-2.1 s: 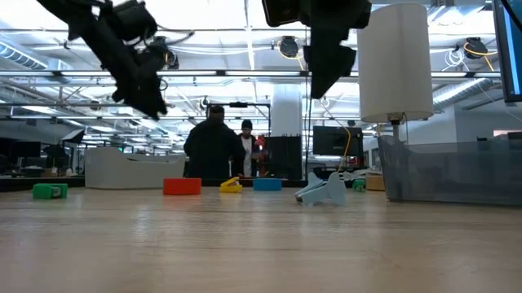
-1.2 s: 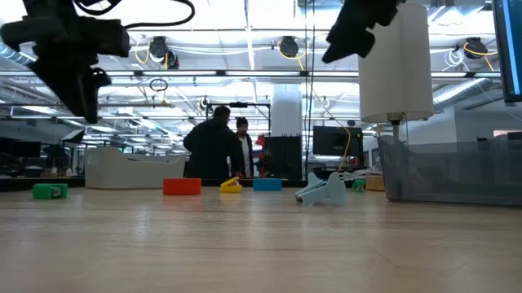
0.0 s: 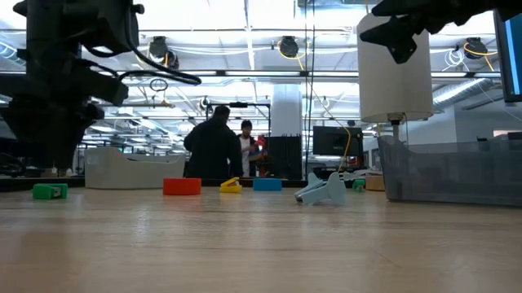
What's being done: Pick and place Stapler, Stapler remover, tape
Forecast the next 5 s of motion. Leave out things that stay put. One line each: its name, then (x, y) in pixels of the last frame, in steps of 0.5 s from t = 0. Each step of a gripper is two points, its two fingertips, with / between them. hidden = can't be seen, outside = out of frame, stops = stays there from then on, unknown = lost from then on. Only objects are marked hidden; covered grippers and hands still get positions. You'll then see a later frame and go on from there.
robot's left gripper: (61, 168)/(39, 170) (70, 172)/(43, 174) (60, 192)/(30, 198) (71, 192)/(45, 200) (54, 181)/(30, 187) (76, 175)/(52, 181) (69, 179)/(41, 183) (62, 190)/(32, 197) (55, 200)/(29, 206) (57, 200)/(35, 205) (67, 198)/(52, 202)

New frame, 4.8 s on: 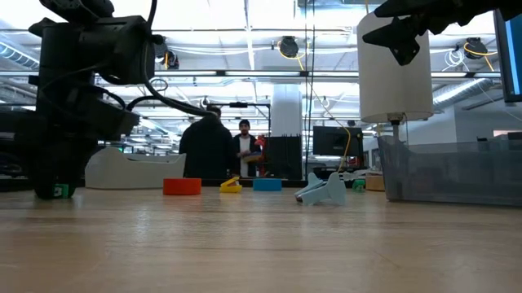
green mini stapler: (52, 191) (46, 191) (90, 178) (134, 135) (150, 130) (163, 146) (170, 156) hidden hidden hidden hidden
robot's left gripper: (70, 198)/(50, 203) (64, 199)/(57, 201) (100, 185)/(96, 186) (149, 136)/(148, 138) (153, 131)/(154, 133) (167, 149)/(169, 151) (176, 154)/(179, 155) (175, 165)/(178, 166) (174, 167)/(178, 168) (173, 158)/(183, 159) (166, 76)/(174, 70)

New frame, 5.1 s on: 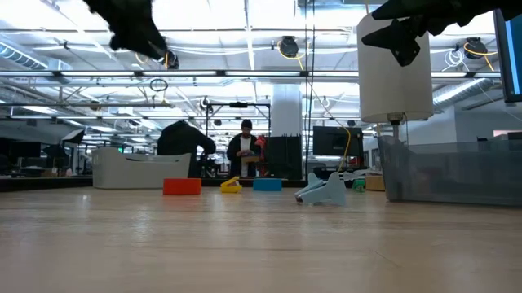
yellow mini stapler: (231, 186) (231, 186) (231, 186) (231, 186) (231, 186) (231, 186) (231, 186) (232, 186) (238, 143) (177, 116) (163, 137)
robot's left gripper: (162, 60)/(169, 51) (186, 68)/(190, 59) (233, 115)/(234, 117) (242, 150)/(243, 152) (233, 177)/(229, 179) (236, 177)/(231, 179) (232, 191)/(228, 193) (231, 191)/(232, 191) (237, 144)/(240, 144) (174, 118)/(178, 120) (160, 144)/(165, 144)

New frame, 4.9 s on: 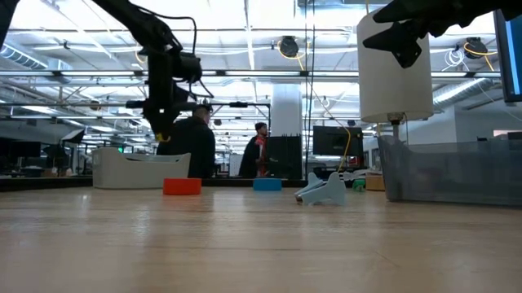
robot's left gripper: (161, 140)/(165, 140) (173, 147)/(178, 147) (193, 140)/(195, 140) (256, 103)/(256, 102) (256, 103)/(256, 102) (248, 107)/(249, 106) (226, 102)/(227, 101) (206, 85)/(206, 83) (191, 91)/(192, 89) stops
robot's right gripper: (372, 22)/(364, 45) (372, 22)/(364, 45) (372, 21)/(364, 45) (372, 21)/(364, 45) (369, 12)/(360, 34) (359, 21)/(353, 40) (341, 2)/(339, 23) outside/(299, 0) (276, 45)/(283, 54) (274, 100)/(283, 105) (262, 88)/(273, 95)

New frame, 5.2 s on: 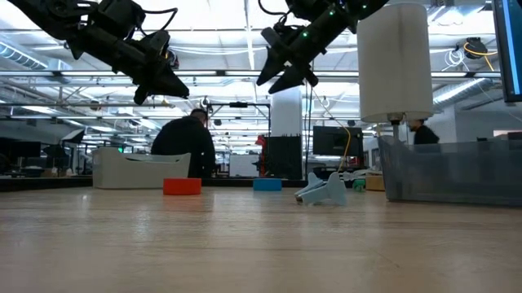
green mini stapler: (359, 186) (359, 186) (359, 186) (359, 186) (359, 186) (359, 186) (359, 186) (358, 186) (356, 186) (340, 171) (301, 126)
robot's right gripper: (259, 84)/(270, 92) (268, 129)/(282, 133) (289, 155)/(305, 157) (304, 163)/(322, 164) (332, 165)/(352, 163) (358, 175)/(378, 170) (351, 178)/(371, 175) (351, 192)/(371, 191) (354, 192)/(365, 191) (350, 180)/(357, 180) (295, 126)/(301, 129)

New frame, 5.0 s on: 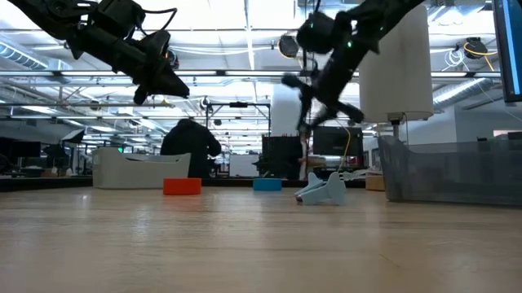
green mini stapler: (304, 129) (263, 80) (249, 57) (249, 52) (249, 50) (249, 49) (248, 47) (247, 43) (245, 40) (244, 37) (243, 35)
robot's left gripper: (190, 94)/(191, 92) (206, 60)/(206, 57) (214, 48)/(217, 32) (245, 45)/(247, 26) (249, 47)/(252, 28) (247, 51)/(247, 31) (244, 55)/(245, 36) (246, 51)/(247, 31) (251, 39)/(251, 19) (253, 40)/(253, 19) (259, 31)/(258, 23)
robot's right gripper: (299, 130)/(305, 133) (256, 76)/(259, 82) (244, 54)/(247, 61) (242, 48)/(244, 55) (241, 47)/(243, 54) (241, 47)/(243, 54) (240, 44)/(242, 51) (238, 38)/(240, 45) (237, 37)/(238, 44) stops

